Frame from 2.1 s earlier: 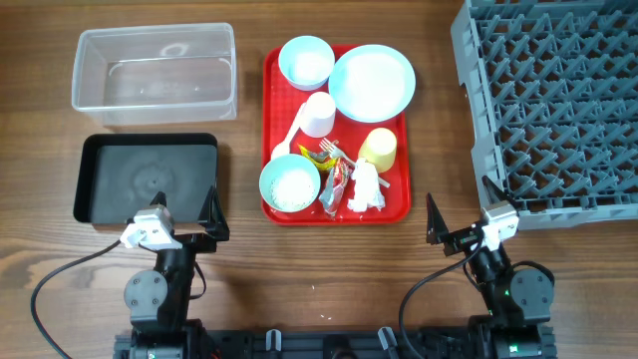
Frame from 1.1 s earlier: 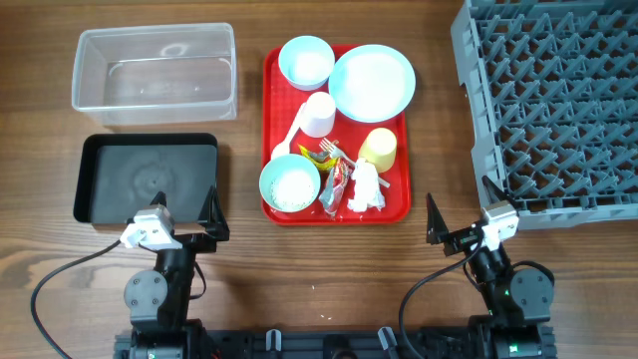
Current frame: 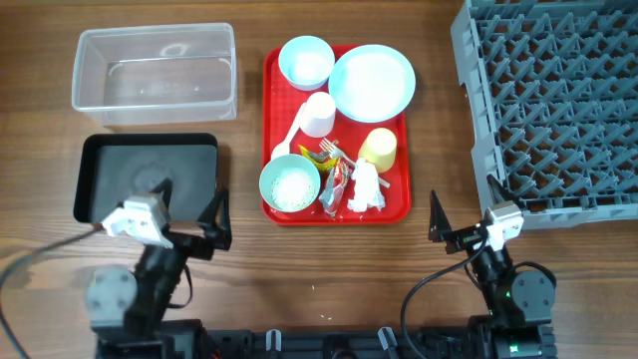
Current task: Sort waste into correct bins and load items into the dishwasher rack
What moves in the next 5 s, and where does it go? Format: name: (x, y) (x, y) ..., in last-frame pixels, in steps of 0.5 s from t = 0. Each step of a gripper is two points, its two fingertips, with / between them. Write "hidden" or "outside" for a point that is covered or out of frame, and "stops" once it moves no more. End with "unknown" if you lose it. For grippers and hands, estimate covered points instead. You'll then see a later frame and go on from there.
crumpled white napkin: (366, 186) (366, 186) (366, 186) (366, 186) (366, 186) (365, 193) (365, 199) hidden (207, 77) hidden (207, 75)
robot's left gripper: (172, 179)/(224, 185) (246, 101)/(294, 118) (323, 122)/(363, 152) (355, 162)/(375, 178) (357, 165)/(376, 179) (367, 181)/(380, 194) (373, 158)/(373, 158) (217, 39)/(217, 39) (164, 40)/(214, 40) (274, 110)/(319, 127) (318, 159)/(354, 182)
robot's right gripper: (433, 191)/(486, 176) (434, 180)/(488, 164) (483, 107)/(539, 94) (480, 121)/(529, 110) (485, 121)/(536, 114) stops

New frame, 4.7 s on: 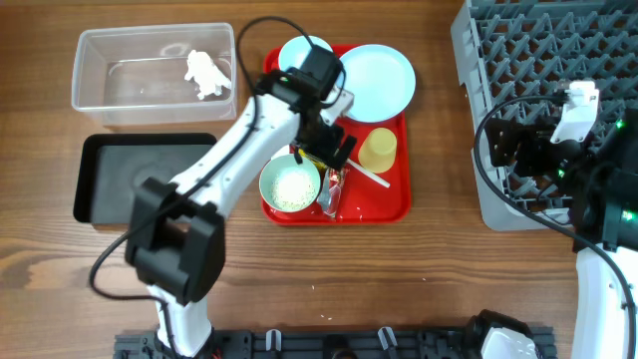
red wrapper: (333, 188) (330, 185) (315, 170) (252, 109) (188, 47) (169, 93) (165, 102) stops
yellow wrapper: (314, 158) hidden hidden hidden hidden (114, 82) stops
mint green bowl: (290, 183) (290, 183) (290, 183) (290, 183) (290, 183) (290, 183) (290, 183) (290, 183) (290, 183) (279, 177) (226, 164)
white rice: (292, 189) (292, 189) (292, 189) (292, 189) (292, 189) (292, 189) (292, 189) (292, 189) (292, 189) (281, 184) (227, 171)
robot's left gripper: (304, 138)/(345, 160) (323, 159)/(354, 180) (338, 171)/(338, 172) (331, 117)/(331, 117) (180, 9)/(180, 9) (161, 41)/(211, 38) (283, 131)/(330, 147) (317, 189)/(341, 197) (318, 196)/(327, 199) (318, 197)/(318, 197) (249, 144)/(249, 144)

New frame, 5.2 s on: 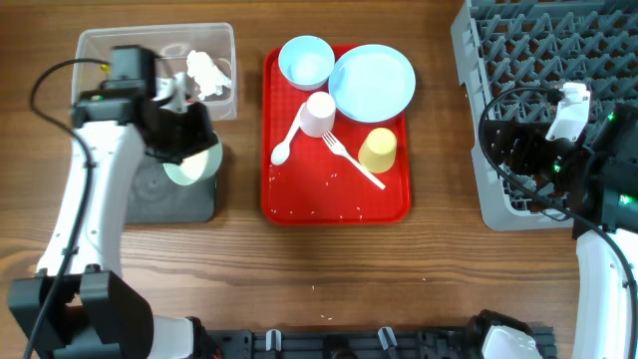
mint green bowl: (192, 157) (178, 150) (180, 143) (181, 137) (175, 132) (163, 131) (183, 138) (259, 147) (297, 164) (309, 162) (310, 161)
white rice: (193, 163) (171, 162) (173, 170) (174, 178) stops
robot's left gripper: (217, 140)/(217, 140) (188, 135)/(188, 135) (191, 134)/(191, 134) (173, 121)/(173, 121) (171, 117)/(171, 117) (151, 115)/(151, 115) (169, 129)/(169, 129) (294, 153)/(294, 153) (322, 169)/(324, 170) (264, 146)/(311, 152) (197, 132)/(246, 120)
robot's right gripper: (482, 124)/(528, 126) (482, 125)/(527, 127) (482, 125)/(528, 127) (482, 125)/(528, 127) (482, 125)/(528, 127) (482, 125)/(528, 127) (481, 125)/(527, 127) (481, 124)/(526, 128) (481, 125)/(525, 129) (472, 113)/(514, 115) (321, 158)/(363, 146)

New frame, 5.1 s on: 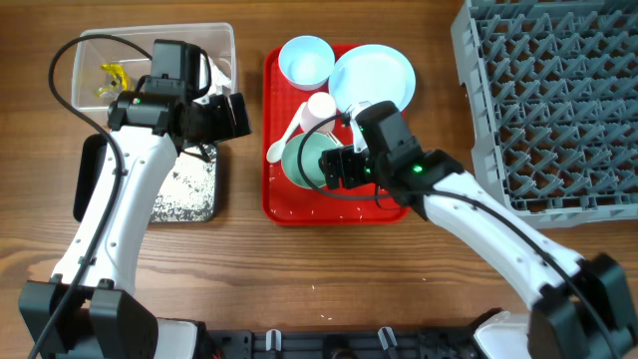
mint green bowl: (310, 161) (315, 163) (328, 165) (432, 62) (549, 11) (525, 12) (524, 5) (521, 0) (521, 0) (526, 1) (532, 4)
robot's right gripper: (322, 163)/(362, 152) (334, 168)/(356, 164) (349, 169)/(349, 169) (472, 58)/(473, 58) (573, 5)/(574, 5) (562, 14)/(563, 14) outside outside (543, 5)/outside (510, 13)/outside (482, 28)/(537, 24)

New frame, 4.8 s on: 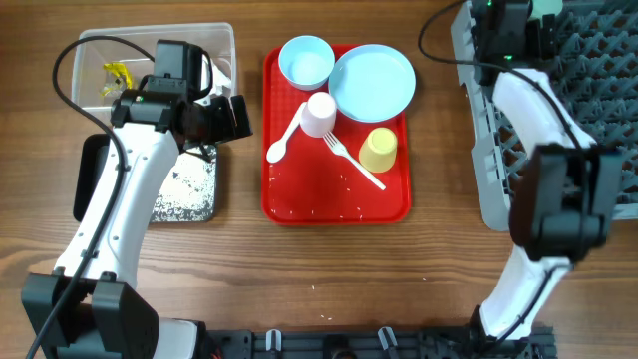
robot's right gripper: (496, 31)/(549, 25) (479, 9)/(526, 10) (540, 19)/(540, 19) (529, 29)/(530, 30) (511, 49)/(512, 49) (531, 4)/(535, 5) (520, 24)/(523, 25) (500, 40)/(504, 41) (492, 2)/(538, 15) outside/(529, 16) outside

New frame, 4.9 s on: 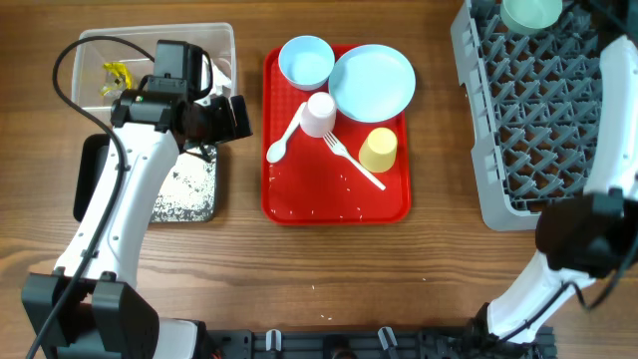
mint green bowl: (531, 7) (531, 7) (531, 7) (515, 6) (526, 8) (536, 9) (546, 11) (541, 15) (531, 17) (531, 21) (525, 23)
robot's right gripper: outside outside/(586, 24) (557, 16)/(577, 35) (536, 19)/(536, 19) (598, 6)/(598, 6) outside outside (548, 7)/(548, 6) (545, 0)/(545, 0) (550, 3)/(550, 2) (534, 5)/(534, 5)

